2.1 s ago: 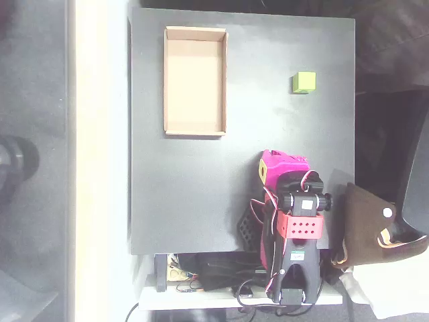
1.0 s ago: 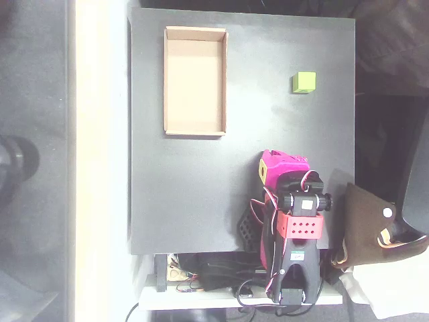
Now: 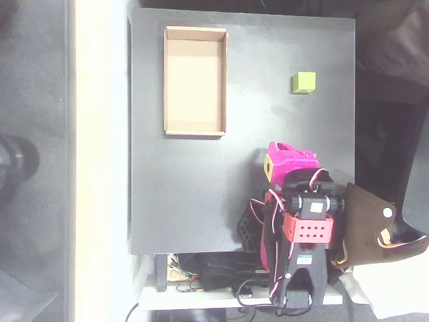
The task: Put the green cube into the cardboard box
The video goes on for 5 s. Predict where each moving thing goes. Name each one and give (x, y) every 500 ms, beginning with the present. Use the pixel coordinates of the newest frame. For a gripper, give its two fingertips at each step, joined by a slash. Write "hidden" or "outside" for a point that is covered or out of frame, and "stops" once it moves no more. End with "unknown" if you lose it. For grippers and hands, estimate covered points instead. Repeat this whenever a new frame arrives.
gripper: (274, 145)/(275, 145) (288, 117)/(288, 117) (302, 69)/(302, 69) (333, 47)/(333, 47) (329, 46)/(347, 52) (309, 64)/(332, 72) (290, 72)/(312, 77) (286, 80)/(309, 86) (286, 81)/(308, 87) (286, 82)/(300, 85) (287, 80)/(299, 83)

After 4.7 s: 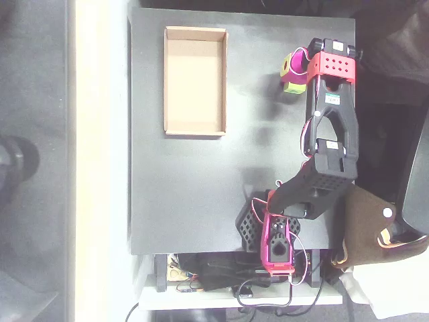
green cube: (296, 82) (300, 74) (319, 42) (269, 40) (214, 51) (193, 62) hidden hidden hidden hidden hidden
gripper: (287, 81)/(299, 84) (293, 69)/(305, 72) (315, 34)/(331, 37) (253, 28)/(272, 25) (189, 54)/(206, 46) (183, 72)/(196, 65) (189, 92)/(201, 85) (190, 94)/(202, 88) (190, 94)/(213, 82) (190, 94)/(217, 80) (184, 67)/(217, 50)

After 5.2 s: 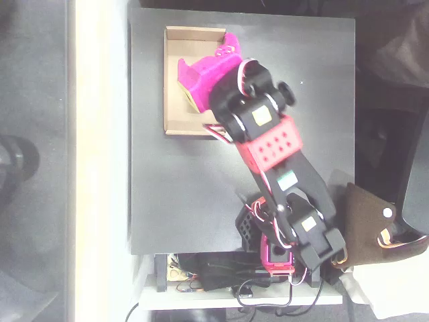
gripper: (184, 59)/(222, 39) (232, 41)/(280, 25) (330, 28)/(381, 32) (322, 38)/(337, 40) (303, 79)/(306, 80) (297, 106)/(298, 106) (283, 123)/(283, 123) (273, 136)/(274, 136) (271, 146)/(271, 146) (270, 149)/(271, 149) (269, 154)/(270, 154)

